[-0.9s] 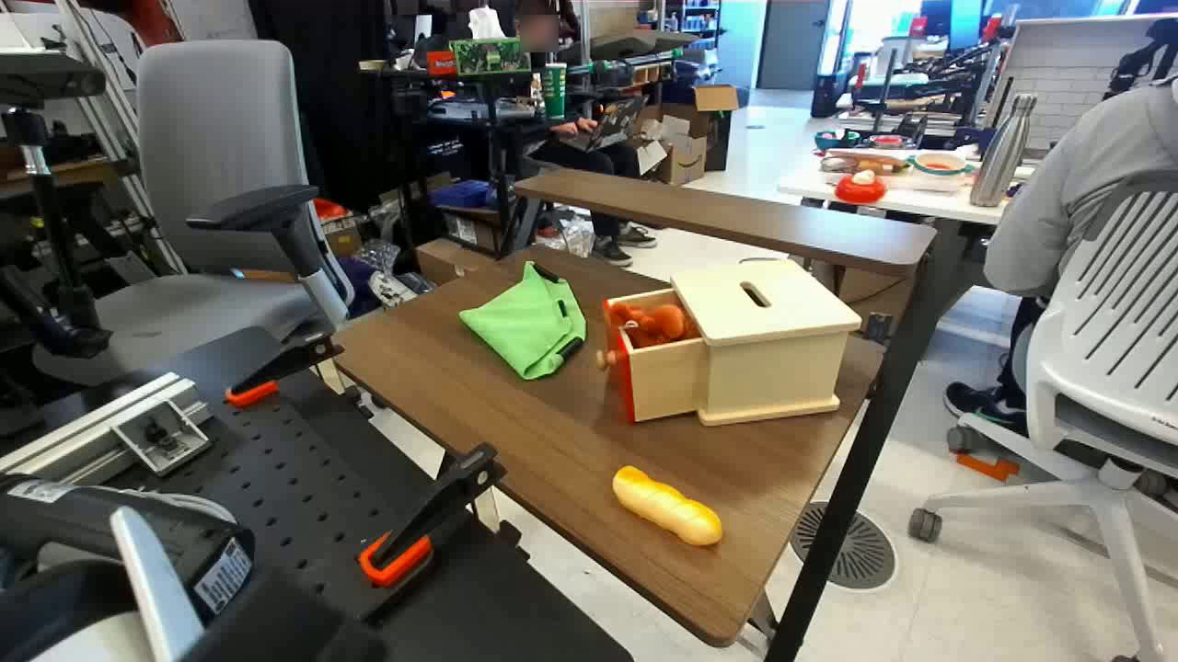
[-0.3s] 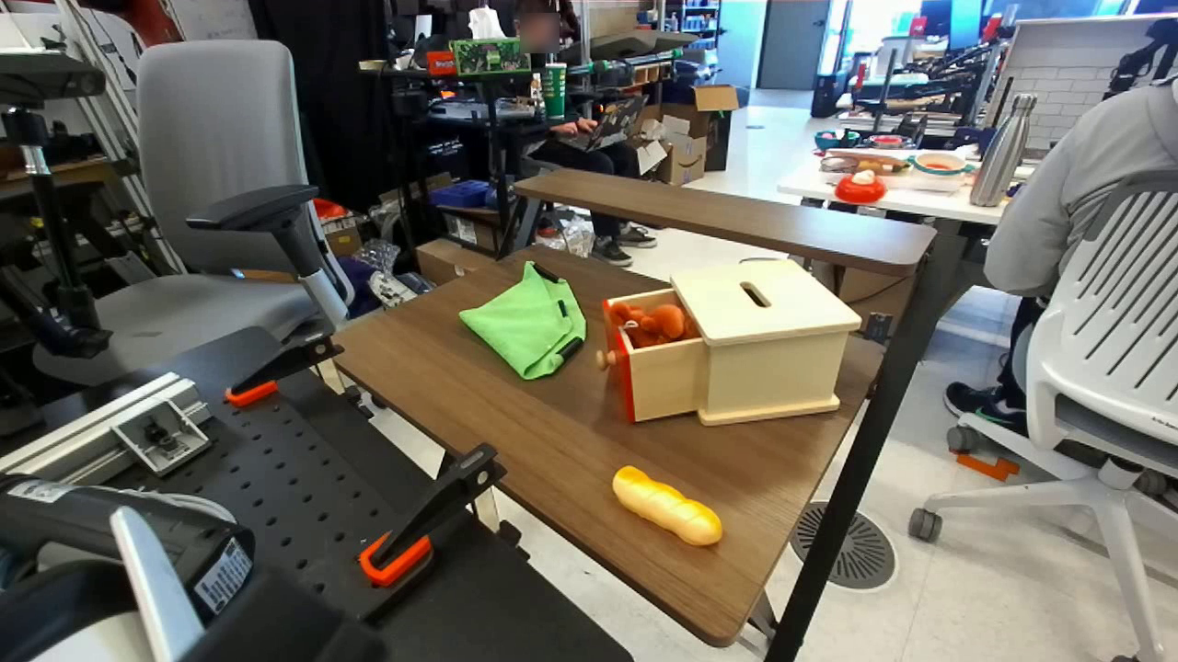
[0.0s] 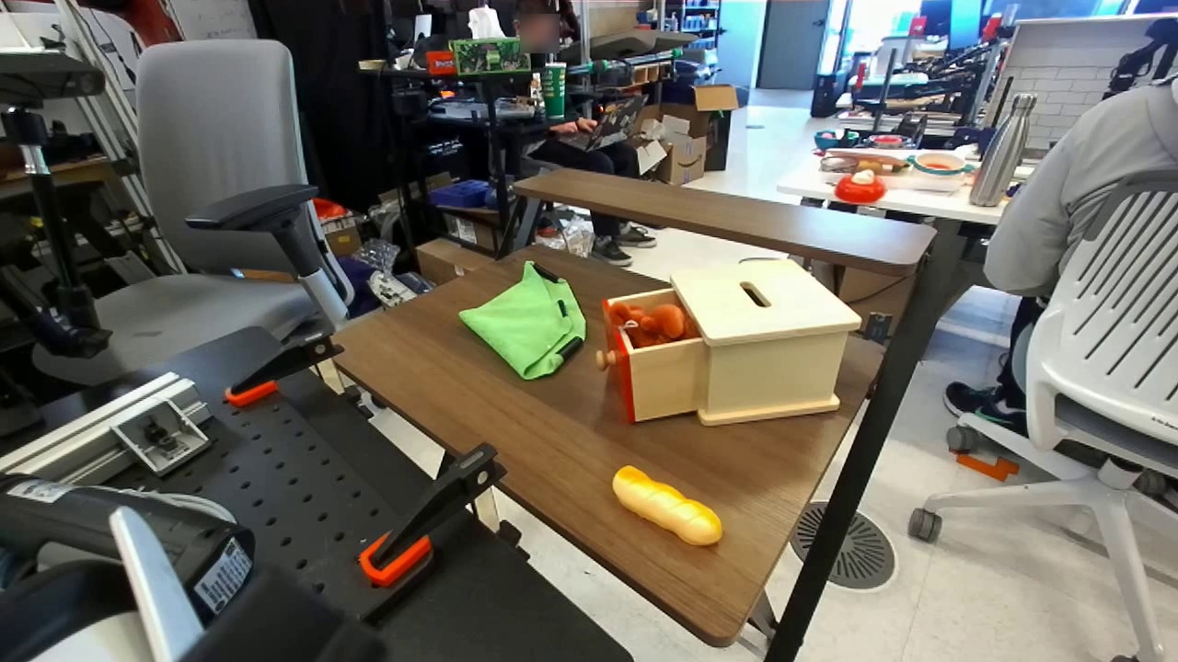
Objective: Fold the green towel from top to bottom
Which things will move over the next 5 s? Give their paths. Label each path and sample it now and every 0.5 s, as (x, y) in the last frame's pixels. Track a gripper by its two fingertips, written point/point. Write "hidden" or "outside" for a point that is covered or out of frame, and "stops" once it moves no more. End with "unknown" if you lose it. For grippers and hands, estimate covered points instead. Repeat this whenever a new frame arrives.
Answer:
gripper: (411, 14)/(364, 14) (467, 144)/(440, 117) (498, 223)/(483, 186) (516, 251)/(505, 213) (530, 266)/(519, 228) (538, 278)/(529, 243) (536, 279)/(530, 246) (538, 280)/(535, 258) (541, 284)/(541, 281) (542, 268)/(541, 267) (522, 246)/(522, 245)

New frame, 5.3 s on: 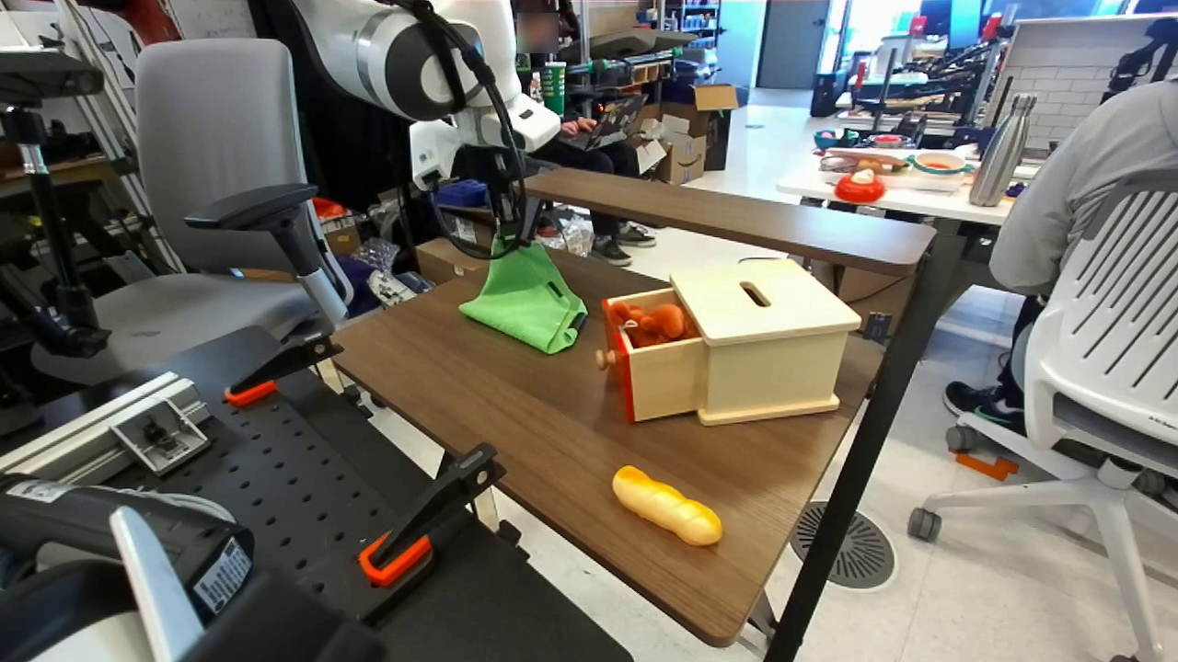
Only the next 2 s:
green towel: (526, 302) (536, 311) (545, 321) stops
gripper: (512, 249)/(512, 248) (528, 264)/(528, 263) (543, 308)/(543, 306) (543, 350)/(542, 348) (544, 365)/(543, 345)

